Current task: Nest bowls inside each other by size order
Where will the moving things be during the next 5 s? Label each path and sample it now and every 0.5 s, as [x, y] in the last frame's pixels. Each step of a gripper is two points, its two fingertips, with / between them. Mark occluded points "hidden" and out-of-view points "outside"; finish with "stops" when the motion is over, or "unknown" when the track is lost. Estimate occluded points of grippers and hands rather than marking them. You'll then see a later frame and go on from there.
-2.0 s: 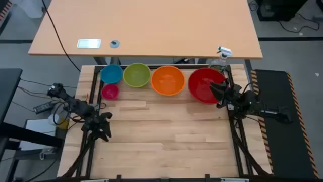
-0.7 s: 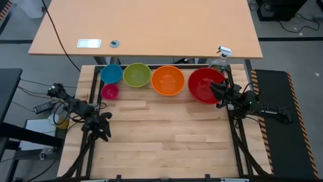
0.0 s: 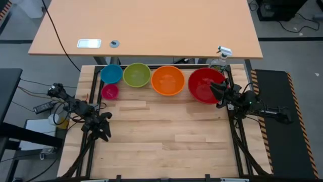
orange bowl: [168, 80] [168, 80] [168, 80] [168, 80] [168, 80] [168, 80] [168, 80] [168, 80] [168, 80] [168, 78] [195, 70]
robot's left gripper: [110, 138]/[107, 142] [109, 136]/[107, 141] [120, 106]/[120, 111] [119, 99]/[119, 102] [115, 92]/[116, 96] [116, 91]/[118, 95] [123, 87]/[126, 91] [133, 88]/[136, 95] [136, 91]/[140, 98] stops
robot's right gripper: [210, 86]/[211, 83] [210, 86]/[211, 83] [215, 83]/[216, 79] [201, 81]/[203, 78] [189, 82]/[191, 78] [179, 82]/[181, 79] [171, 91]/[172, 87] [166, 97]/[167, 88] [169, 98]/[169, 92] [169, 94]/[168, 93] [186, 83]/[187, 82]

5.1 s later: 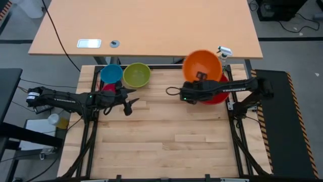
orange bowl: [202, 68] [205, 76] [209, 83] [211, 88] stops
green bowl: [137, 75] [137, 75] [137, 75] [137, 75] [137, 75] [137, 75] [137, 75] [148, 75] [162, 76] [178, 77] [204, 82]
robot's left gripper: [136, 90]/[139, 98] [137, 92]/[140, 99] [137, 92]/[140, 100] [137, 91]/[140, 98] [135, 91]/[138, 98] [134, 89]/[137, 96] [136, 82]/[137, 89] [139, 84]/[139, 86] [149, 90]/[149, 91] [174, 91]/[174, 91] [199, 94]/[199, 95]
robot's right gripper: [193, 85]/[193, 84] [201, 97]/[201, 96] [201, 100]/[202, 99] [201, 101]/[202, 97] [197, 93]/[200, 87] [179, 98]/[181, 92] [176, 103]/[178, 97] [174, 108]/[175, 101] [180, 106]/[182, 100] [199, 96]/[202, 92] [208, 91]/[210, 85]

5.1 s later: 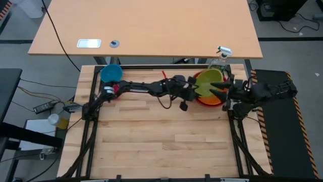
green bowl: [209, 83] [209, 87] [209, 91] stops
robot's left gripper: [202, 96]/[201, 97] [202, 98]/[202, 100] [203, 94]/[201, 100] [199, 89]/[197, 97] [183, 95]/[182, 100] [173, 101]/[172, 106] [155, 101]/[155, 106] [135, 95]/[137, 99] [137, 92]/[138, 97] stops
robot's right gripper: [210, 90]/[211, 84] [209, 90]/[211, 85] [209, 91]/[211, 85] [210, 91]/[211, 85] [204, 95]/[206, 90] [199, 98]/[202, 93] [197, 98]/[199, 94] [198, 97]/[200, 92] [213, 92]/[216, 88] [211, 87]/[214, 83] [210, 85]/[212, 80]

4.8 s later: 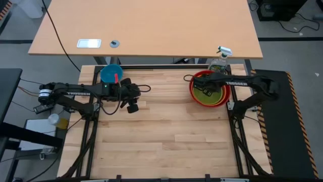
blue bowl: [112, 74] [112, 74] [112, 74] [112, 74] [112, 74] [116, 71] [148, 76] [180, 81] [206, 85] [207, 88] [204, 95]
robot's left gripper: [138, 93]/[139, 97] [138, 96]/[139, 100] [125, 87]/[128, 90] [120, 76]/[124, 82] [116, 77]/[119, 82] [120, 80]/[120, 80] [162, 88]/[162, 88] [183, 89]/[183, 89] [202, 95]/[202, 95] [203, 96]/[202, 97] [204, 96]/[202, 103]
robot's right gripper: [214, 83]/[217, 78] [202, 95]/[203, 90] [203, 84]/[206, 80] [199, 81]/[202, 77] [194, 84]/[197, 79] [194, 84]/[197, 79] [200, 93]/[203, 88] [204, 94]/[207, 89] [209, 85]/[211, 79] [203, 87]/[205, 82] [204, 86]/[206, 80]

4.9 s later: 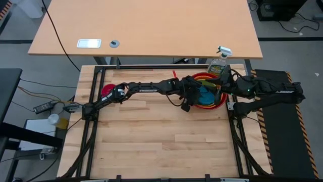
small pink bowl: [110, 92] [110, 92] [110, 92] [110, 92] [110, 92] [110, 92] [110, 92] [110, 92] [125, 91] [151, 88] [174, 87]
robot's left gripper: [203, 97]/[200, 103] [205, 94]/[203, 101] [204, 89]/[203, 95] [185, 93]/[185, 97] [166, 100]/[165, 103] [137, 98]/[138, 100] [115, 97]/[118, 103] [111, 96]/[114, 101] [111, 99]/[112, 100] [139, 96]/[139, 96] [172, 89]/[172, 89]
robot's right gripper: [203, 86]/[206, 80] [204, 85]/[206, 80] [205, 84]/[208, 79] [205, 85]/[208, 80] [203, 88]/[205, 83] [200, 91]/[202, 85] [198, 91]/[200, 85] [196, 91]/[198, 85] [195, 92]/[197, 86] [195, 90]/[197, 85] [200, 87]/[202, 81]

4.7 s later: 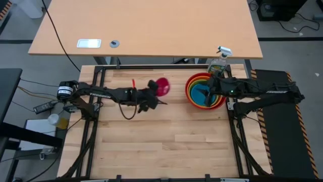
small pink bowl: [161, 87] [182, 88] [200, 89] [201, 94] stops
robot's left gripper: [157, 93]/[157, 93] [180, 89]/[180, 89] [194, 94]/[194, 94] [197, 93]/[196, 93] [198, 90]/[194, 92] [195, 83]/[192, 87] [171, 84]/[171, 87] [159, 115]/[158, 116] [146, 114]/[145, 116] [136, 115]/[136, 116] [132, 114]/[131, 115]
robot's right gripper: [196, 89]/[198, 84] [202, 85]/[204, 80] [202, 85]/[205, 79] [202, 85]/[205, 79] [202, 84]/[204, 79] [203, 84]/[205, 78] [209, 83]/[210, 78] [207, 90]/[208, 85] [209, 92]/[210, 86] [204, 96]/[205, 91] [205, 98]/[205, 93]

